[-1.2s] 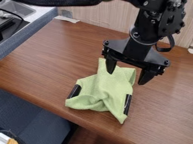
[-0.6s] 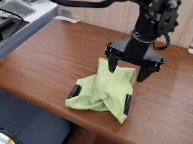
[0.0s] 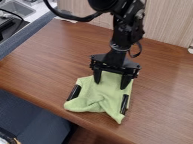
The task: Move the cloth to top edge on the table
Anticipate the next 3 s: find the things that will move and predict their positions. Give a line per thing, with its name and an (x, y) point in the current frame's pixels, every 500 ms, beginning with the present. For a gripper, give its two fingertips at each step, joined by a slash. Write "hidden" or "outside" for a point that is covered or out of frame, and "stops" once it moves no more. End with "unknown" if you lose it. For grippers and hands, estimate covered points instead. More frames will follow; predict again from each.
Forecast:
green cloth with black tape: (103, 91) (103, 86) (105, 72) (99, 59) (92, 51) stops
black robot gripper: (97, 84)/(122, 89) (98, 86)/(121, 93) (101, 71)/(122, 77) (95, 58)/(115, 62) (87, 50)/(106, 53) (83, 38)/(104, 39) (80, 26)/(102, 26)

